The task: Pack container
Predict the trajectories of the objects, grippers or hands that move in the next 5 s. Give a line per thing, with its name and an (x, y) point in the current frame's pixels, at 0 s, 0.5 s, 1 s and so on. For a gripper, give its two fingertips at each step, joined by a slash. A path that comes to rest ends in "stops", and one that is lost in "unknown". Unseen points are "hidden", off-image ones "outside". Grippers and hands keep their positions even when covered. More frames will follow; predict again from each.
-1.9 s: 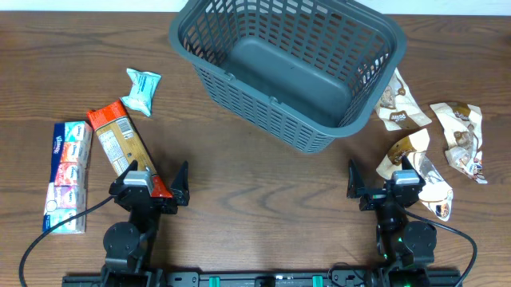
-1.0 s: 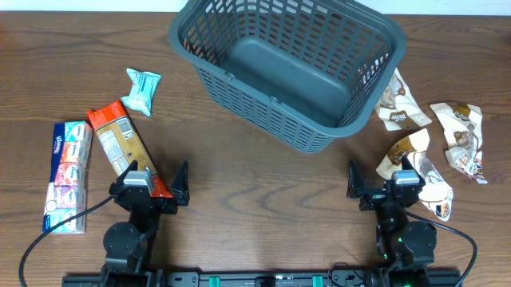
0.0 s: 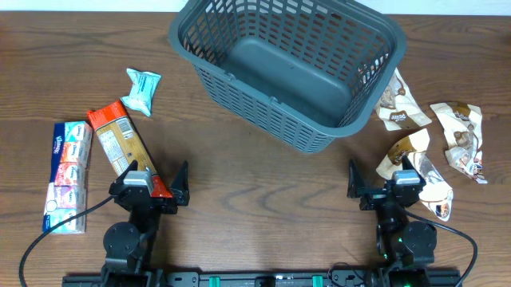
robot's left gripper: (138, 161)/(180, 163) (136, 163)/(178, 162) (112, 128)/(163, 125) (103, 103)/(160, 105) (137, 89)/(140, 89) (143, 93)/(144, 93) (149, 63)/(149, 63) (204, 47)/(205, 48) (212, 50)/(213, 51) stops
robot's right gripper: (356, 161)/(399, 158) (366, 153)/(410, 153) (387, 129)/(441, 127) (379, 104)/(394, 99) (378, 82)/(378, 82) (356, 78)/(356, 78) (354, 69)/(354, 69) (330, 91)/(330, 91) (313, 128)/(313, 128) (319, 138)/(319, 138) (318, 144)/(318, 144)

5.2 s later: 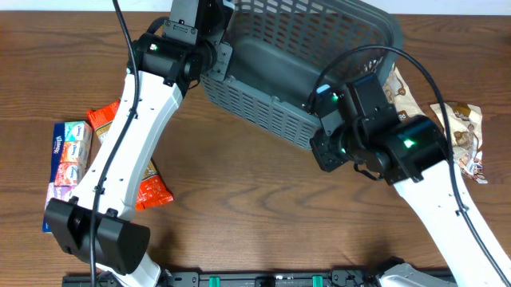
grey plastic basket: (285, 68) (276, 63) (273, 61) stops
robot's left gripper: (215, 52)/(216, 53) (212, 68)/(213, 69) (211, 73)/(212, 73) (211, 74)/(211, 74) (210, 77)/(211, 78) (204, 74)/(217, 79) (202, 54)/(227, 64) (193, 31)/(229, 45) (60, 83)/(120, 78) (44, 128)/(98, 106) (44, 119)/(96, 94)
robot's right gripper: (316, 140)/(316, 140) (317, 126)/(317, 126) (329, 116)/(329, 116) (332, 112)/(332, 112) (338, 109)/(338, 109) (336, 109)/(339, 108) (322, 116)/(337, 108) (323, 102)/(361, 85) (435, 85)/(498, 90) (458, 110)/outside (428, 142)/(482, 144)

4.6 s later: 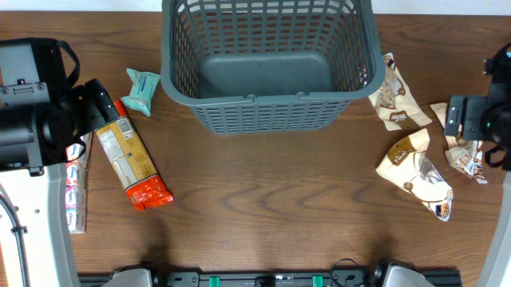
robot's left gripper: (45, 127)/(98, 103) (44, 119)/(96, 94) (43, 116)/(95, 90) (42, 112)/(94, 86) (42, 112)/(94, 86) (41, 112)/(92, 86) (32, 102)/(84, 74) (22, 98)/(75, 70) stops
robot's right gripper: (453, 109)/outside (429, 137)/(483, 139) (446, 98)/(493, 104) (383, 117)/(426, 97) (384, 164)/(419, 143) (410, 145)/(440, 121) (400, 155)/(423, 134) (415, 160)/(443, 142) (404, 185)/(434, 169) (406, 179)/(437, 164) (405, 183)/(434, 170)

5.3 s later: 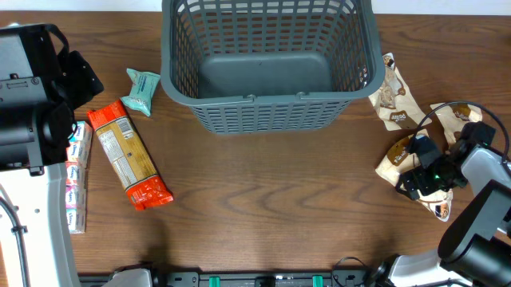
beige and brown snack pouch: (415, 173) (414, 170) (412, 166) (434, 132) (434, 44) (267, 2) (282, 69) (279, 82) stops
robot's left gripper: (21, 100)/(75, 72) (21, 100)/(75, 72) (21, 100)/(75, 72) (21, 100)/(75, 72) (21, 100)/(75, 72) (24, 109)/(78, 82) stops
robot's right gripper: (401, 186)/(428, 174) (408, 173)/(416, 170) (408, 163)/(408, 163) (435, 133)/(435, 133) (462, 11)/(462, 11) outside (276, 75)/(276, 75) (279, 89)/(284, 60) outside (425, 16)/(472, 8) (390, 70)/(427, 63)

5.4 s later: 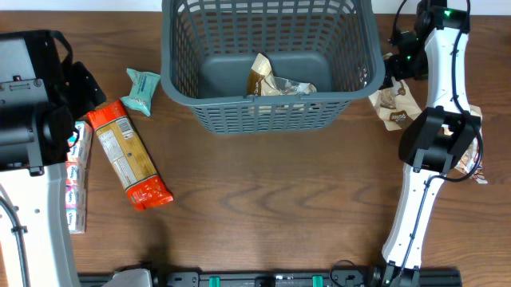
beige and brown snack pouch: (397, 96) (397, 96) (395, 95) (393, 90) (393, 85) (412, 49) (398, 26) (311, 33) (303, 49) (294, 65) (291, 72)
robot's right gripper: (384, 86)/(418, 79) (375, 106)/(407, 98) (373, 99)/(395, 93) (379, 95)/(380, 95) (379, 95)/(379, 94) (412, 36)/(412, 36) outside (302, 35)/(302, 34) (298, 68)/(301, 55) (316, 43)/(323, 25) (499, 25)/outside

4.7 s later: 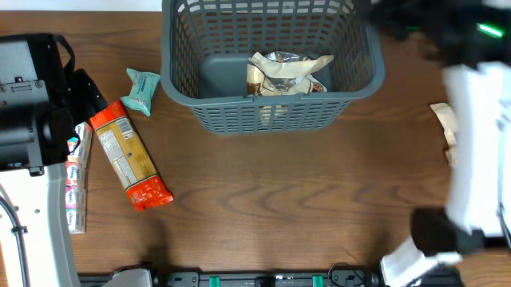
beige and brown snack pouch: (461, 140) (461, 140) (461, 140) (461, 140) (461, 140) (454, 136) (451, 127) (462, 101) (452, 69) (355, 14) (287, 36)
robot's left gripper: (27, 120)/(81, 93) (27, 120)/(81, 93) (26, 116)/(80, 88) (26, 115)/(79, 87) (25, 111)/(78, 83) (25, 111)/(78, 83) (25, 111)/(78, 83) (25, 111)/(78, 83) (25, 111)/(78, 83) (26, 116)/(80, 88) (26, 116)/(80, 89)
robot's right gripper: (375, 2)/outside (509, 61)/outside (494, 118)/outside (461, 120)/(499, 130) (447, 133)/(483, 140) (438, 140)/(465, 143) (448, 138)/(449, 138) (447, 135)/(448, 136) (484, 47)/(486, 46) outside (293, 46)/(293, 44)

